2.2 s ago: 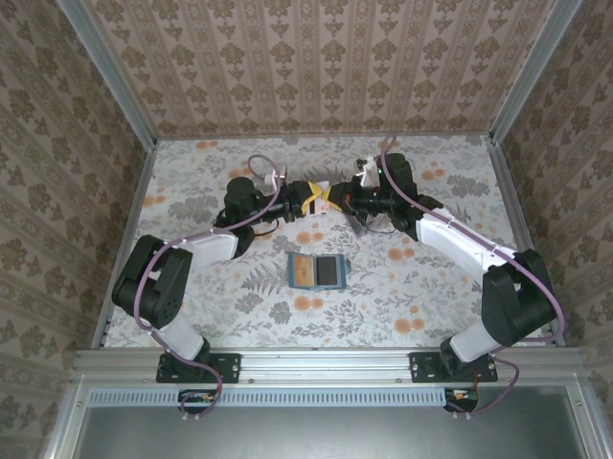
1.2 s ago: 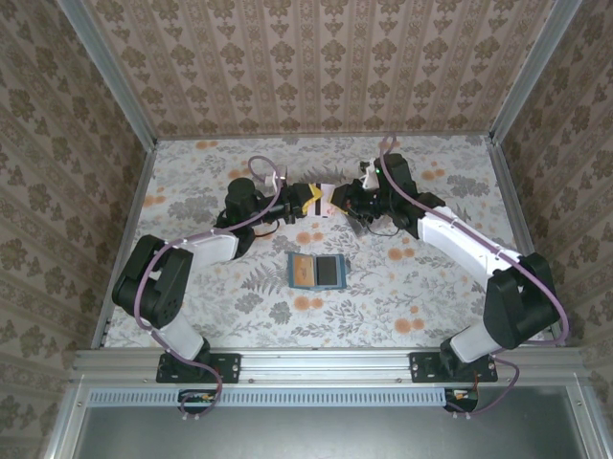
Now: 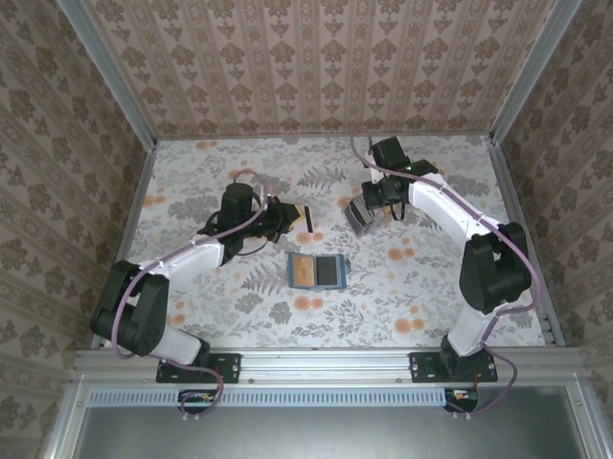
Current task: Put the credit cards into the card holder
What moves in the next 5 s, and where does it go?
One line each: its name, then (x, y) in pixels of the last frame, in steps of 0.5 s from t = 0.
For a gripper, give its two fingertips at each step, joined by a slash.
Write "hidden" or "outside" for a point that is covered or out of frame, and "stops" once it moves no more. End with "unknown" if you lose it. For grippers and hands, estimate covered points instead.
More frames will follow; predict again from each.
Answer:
white card with black stripe: (301, 221) (301, 222) (301, 222) (300, 209) (303, 200) (304, 198) (305, 196) (323, 215) (343, 244) (343, 260) (342, 261)
robot's left gripper: (303, 216)/(303, 216) (302, 218)/(302, 217) (302, 218)/(302, 218) (302, 205)/(302, 205) (304, 196)/(304, 196) (307, 196)/(307, 196) (307, 194)/(308, 193) (291, 221)/(300, 209) (281, 253)/(294, 244) (284, 266)/(297, 259) (289, 272)/(295, 269)
robot's right gripper: (372, 198)/(373, 198) (373, 204)/(374, 204) (371, 202)/(375, 201) (353, 193)/(364, 194) (319, 198)/(327, 205) (313, 198)/(318, 204) (313, 198)/(314, 200) (331, 211)/(331, 211) (350, 244)/(350, 244) (349, 260)/(349, 260) (347, 263)/(347, 263)

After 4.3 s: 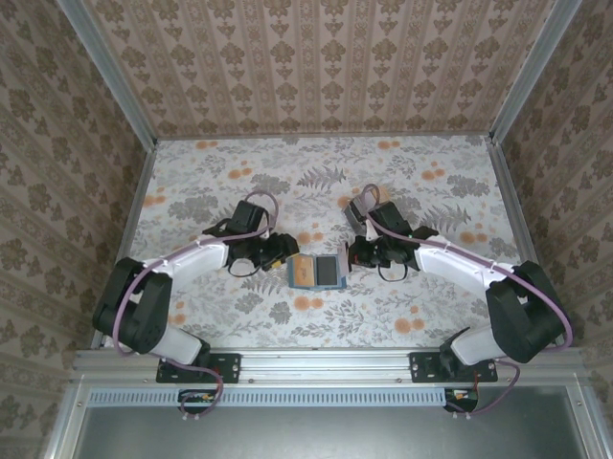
white card with black stripe: (344, 259) (342, 261) (341, 262) (331, 261) (328, 260) (327, 262) (326, 262) stops
robot's left gripper: (284, 261)/(297, 253) (287, 271)/(296, 267) (291, 271)/(295, 270) (292, 270)/(294, 269) stops
robot's right gripper: (350, 259)/(350, 259) (348, 264)/(348, 265) (345, 263)/(345, 263) (335, 260)/(336, 260) (331, 259)/(331, 259) stops

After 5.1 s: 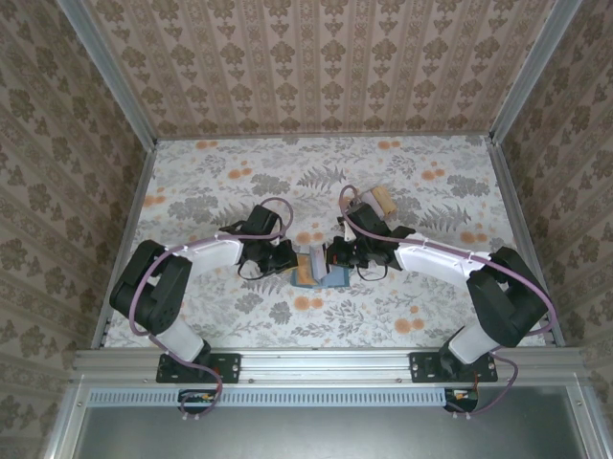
white card with black stripe: (321, 261) (320, 262) (319, 263) (318, 264) (318, 265) (318, 268) (314, 268) (309, 269) stops
robot's left gripper: (294, 267)/(295, 266) (294, 267)/(295, 266) (294, 266)/(295, 266) (286, 262)/(295, 258) (286, 264)/(295, 261) (289, 270)/(293, 269) (290, 270)/(293, 269) (289, 270)/(292, 268) (289, 270)/(293, 268) (284, 258)/(294, 255) (283, 248)/(295, 244)
robot's right gripper: (327, 260)/(327, 260) (330, 258)/(330, 258) (342, 242)/(342, 242) (322, 263)/(322, 263) (322, 262)/(322, 262) (324, 267)/(324, 267) (326, 270)/(326, 270) (312, 268)/(312, 268) (315, 269)/(323, 271) (338, 229)/(349, 229) (355, 218)/(366, 215)

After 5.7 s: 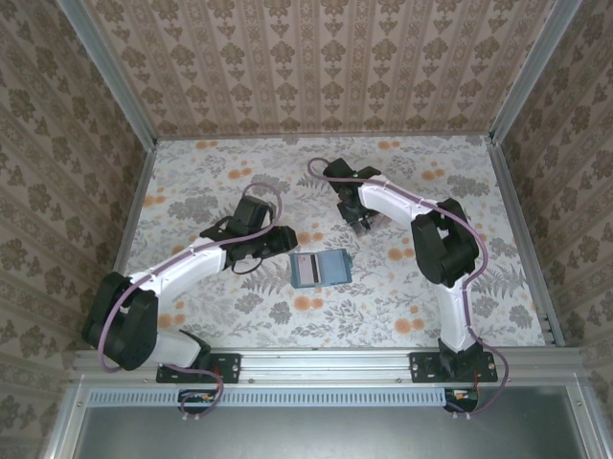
black card: (360, 216) (362, 217) (363, 217) (365, 217) (367, 216) (364, 213) (346, 212) (330, 215) (325, 213) (321, 218) (312, 241)
robot's left gripper: (281, 246)/(294, 242) (281, 246)/(294, 242) (282, 246)/(294, 242) (282, 246)/(294, 242) (282, 247)/(294, 243) (284, 246)/(296, 241) (294, 227)/(303, 218) (308, 220)/(314, 211) (313, 214)/(317, 207) (314, 213)/(314, 213) (299, 238)/(299, 238)
robot's right gripper: (359, 217)/(369, 212) (362, 214)/(372, 209) (365, 212)/(372, 208) (370, 210)/(374, 208) (370, 208)/(371, 208) (370, 204)/(370, 204) (352, 213)/(352, 213) (337, 215)/(337, 215) (333, 215)/(333, 215) (334, 217)/(334, 218) (334, 244)/(339, 247)

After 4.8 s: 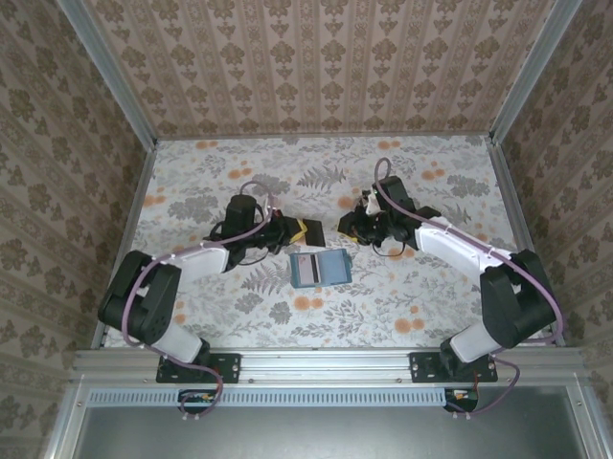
black card: (313, 232) (310, 254) (310, 258) (310, 260) (310, 260) (312, 262) (315, 264) (318, 265) (320, 265) (318, 265) (315, 265)
robot's left gripper: (305, 230)/(305, 230) (303, 249)/(303, 249) (305, 254)/(305, 254) (304, 256)/(305, 256) (304, 256)/(305, 256) (305, 259)/(305, 259) (310, 264)/(310, 264) (314, 264)/(314, 264) (314, 260)/(314, 260) (314, 258)/(314, 258) (307, 260)/(307, 260)
robot's right gripper: (337, 231)/(342, 234) (336, 254)/(342, 256) (346, 258)/(352, 259) (358, 258)/(365, 259) (338, 257)/(345, 258) (350, 266)/(355, 266) (350, 266)/(354, 266) (349, 266)/(353, 266) (347, 265)/(351, 266) (347, 265)/(350, 265) (343, 265)/(345, 265)

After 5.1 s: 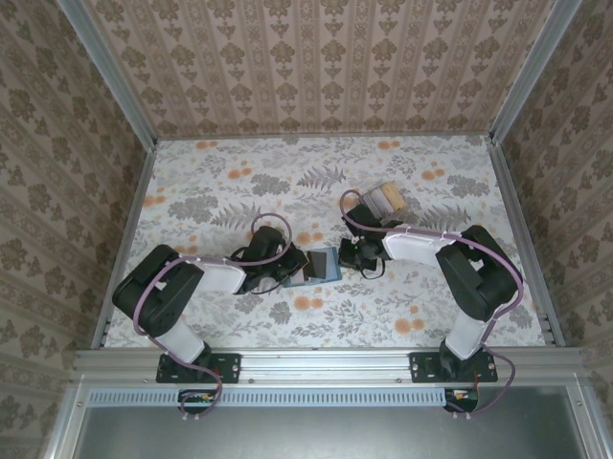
white card with black stripe: (299, 268) (297, 268) (295, 269) (293, 269) (291, 268) (290, 266) stops
robot's left gripper: (306, 261)/(306, 261) (301, 262)/(301, 262) (301, 261)/(301, 261) (293, 263)/(293, 263) (290, 264)/(290, 264) (296, 264)/(296, 264) (297, 260)/(297, 260) (298, 261)/(302, 259) (296, 262)/(304, 258) stops

